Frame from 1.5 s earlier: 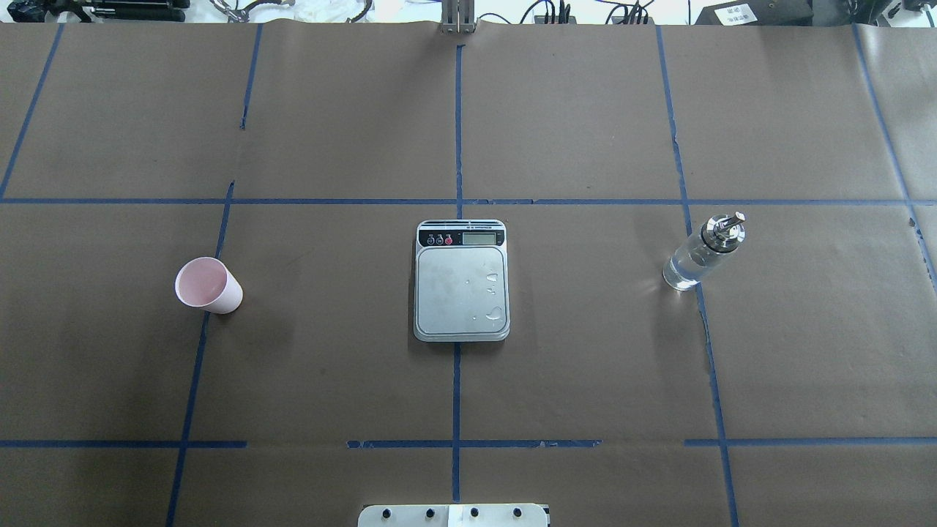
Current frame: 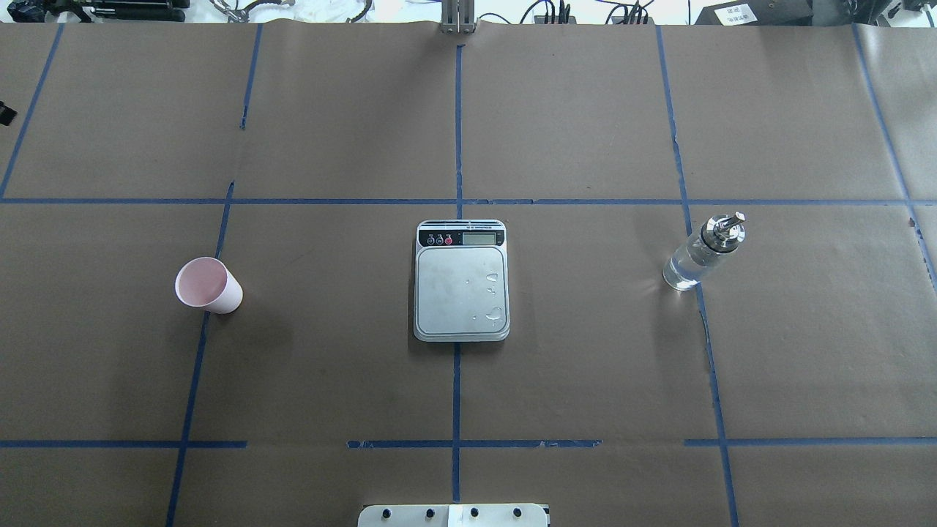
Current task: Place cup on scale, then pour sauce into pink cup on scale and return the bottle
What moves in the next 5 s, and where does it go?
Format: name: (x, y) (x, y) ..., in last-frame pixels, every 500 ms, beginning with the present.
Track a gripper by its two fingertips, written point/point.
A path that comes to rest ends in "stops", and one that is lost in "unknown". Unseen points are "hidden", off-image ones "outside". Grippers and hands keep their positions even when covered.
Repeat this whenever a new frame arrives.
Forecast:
pink cup: (209, 285) (209, 285) (209, 285) (209, 285) (209, 285) (209, 285) (211, 286) (215, 288) (234, 274) (294, 246) (387, 229)
robot's left gripper: outside/(10, 120) (30, 117)/(86, 144) (58, 171)/(120, 172) (100, 234)/(160, 227) (128, 270)/(188, 261) (147, 292)/(206, 285) (160, 299)/(210, 294) (192, 296)/(195, 296) (203, 287)/(205, 286) (270, 255)/(272, 254) (375, 233)/(377, 233)

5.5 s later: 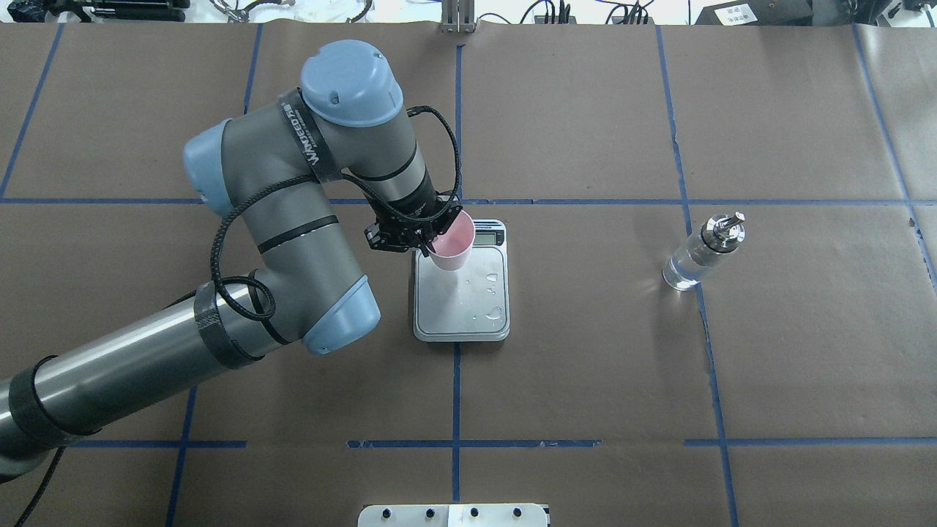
pink cup: (451, 240) (464, 260) (462, 271) stops
robot's left gripper: (427, 251)/(429, 250) (440, 268)/(442, 267) (441, 279)/(442, 279) (430, 284)/(452, 275) (406, 277)/(466, 255) (331, 253)/(399, 231) (224, 186)/(299, 172) (60, 125)/(139, 131) outside/(19, 104) outside outside
robot's right gripper: outside outside outside outside outside outside outside (904, 184)/outside (812, 228)/(887, 225) (753, 269)/(829, 265) (753, 285)/(818, 276)

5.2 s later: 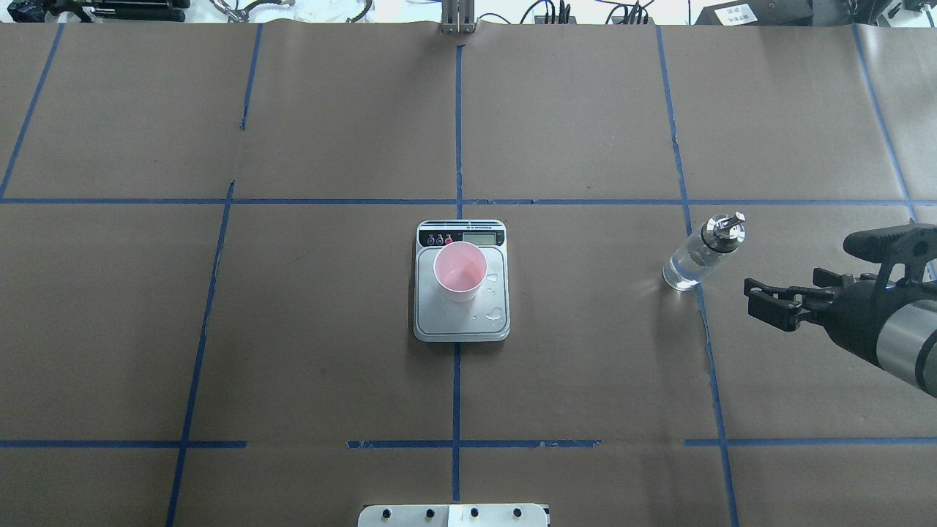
clear glass bottle with metal spout: (701, 253) (701, 253) (701, 253) (701, 253) (701, 253) (701, 253) (701, 253) (701, 253) (702, 251) (698, 247) (689, 234)
robot's right gripper: (747, 285)/(811, 275) (719, 286)/(781, 277) (703, 293)/(760, 284) (688, 292)/(744, 283) (667, 288)/(722, 277) (675, 271)/(731, 260) (673, 260)/(729, 250) (667, 254)/(723, 244) (663, 249)/(718, 240) (665, 246)/(719, 237) (663, 225)/(701, 220)

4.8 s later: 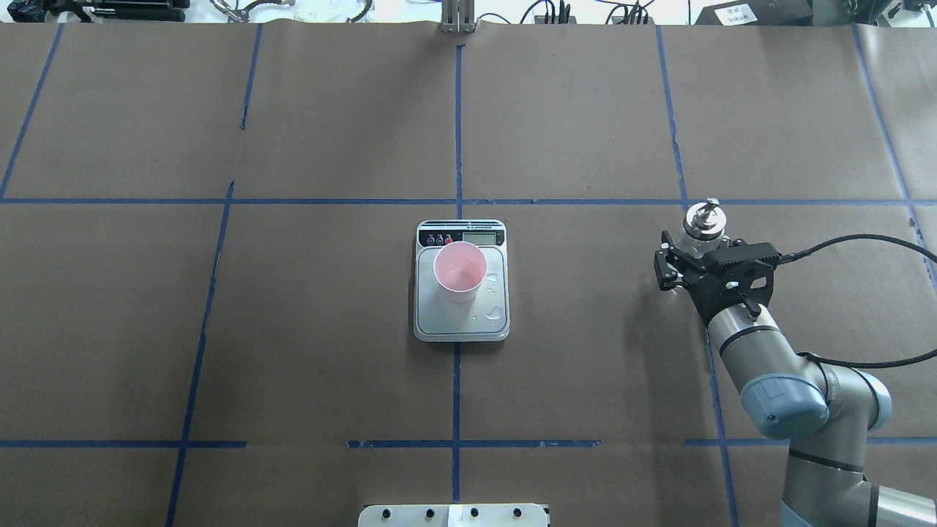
clear glass bottle with metal spout: (693, 244) (683, 221) (664, 197) (634, 184) (615, 178) (610, 176) (603, 183) (583, 194) (583, 201) (581, 205) (579, 209)
robot's right gripper: (665, 236)/(708, 229) (656, 212)/(695, 206) (633, 189)/(677, 181) (607, 179)/(652, 167) (584, 176)/(627, 154) (585, 180)/(624, 156) (585, 182)/(618, 156) (571, 189)/(596, 163) (575, 193)/(592, 165) (575, 201)/(586, 176) (575, 205)/(581, 181)

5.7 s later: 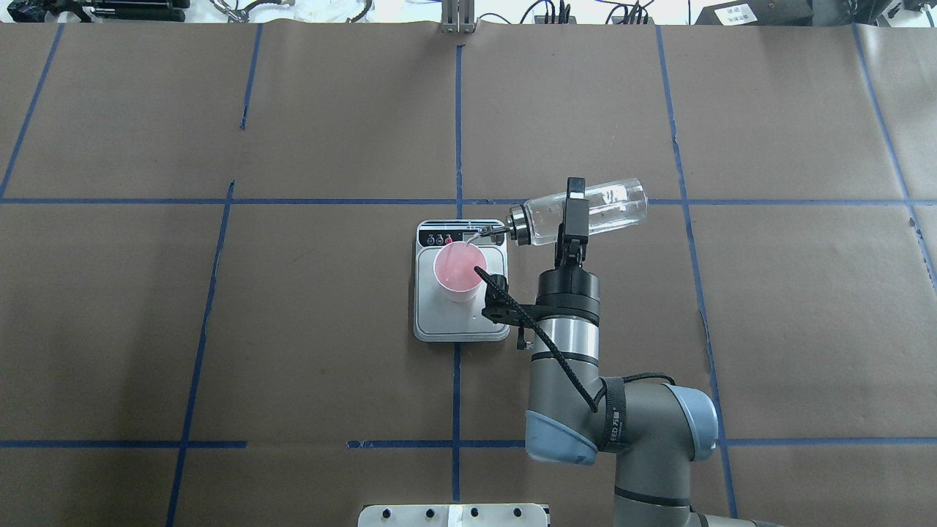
clear glass bottle with metal spout: (575, 214) (574, 216) (572, 218) (570, 220) (567, 223) (563, 227) (558, 227) (556, 223) (568, 221) (609, 213) (662, 214)
robot's right gripper: (571, 204)/(576, 180) (571, 205)/(575, 181) (569, 207)/(574, 184) (566, 209)/(572, 186) (562, 212)/(571, 189) (558, 216)/(570, 192) (549, 217)/(570, 194) (545, 211)/(575, 187) (545, 210)/(586, 194) (587, 200)/(632, 191) (645, 205)/(690, 203)

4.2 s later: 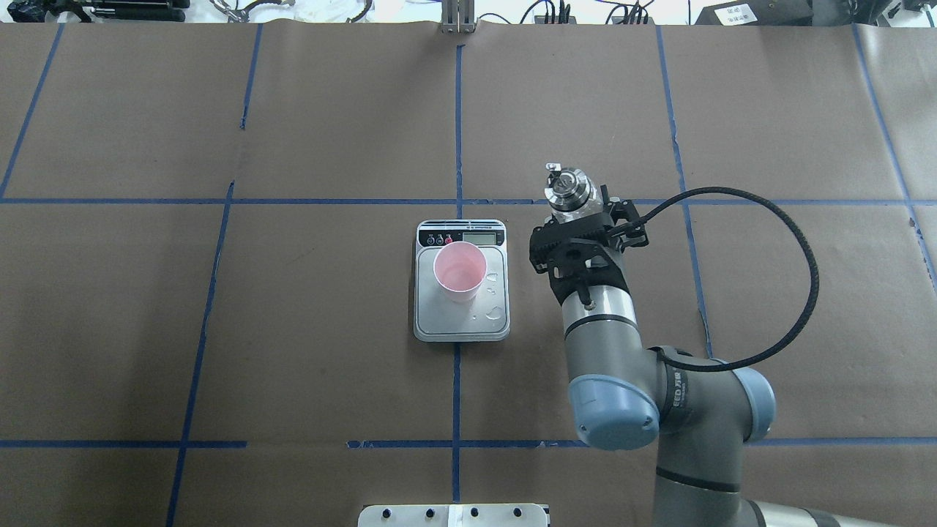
clear glass bottle with metal spout: (578, 220) (634, 211) (683, 217) (702, 222) (713, 227) (712, 234) (711, 239) (710, 242) stops
robot's right gripper: (560, 204)/(603, 191) (615, 203)/(660, 196) (661, 207)/(705, 208) (680, 208)/(720, 211) (691, 213)/(731, 215) (690, 219)/(731, 220) (690, 225)/(730, 227) (690, 225)/(730, 227) (685, 227)/(736, 229) (682, 229)/(738, 231) (685, 247)/(743, 247)

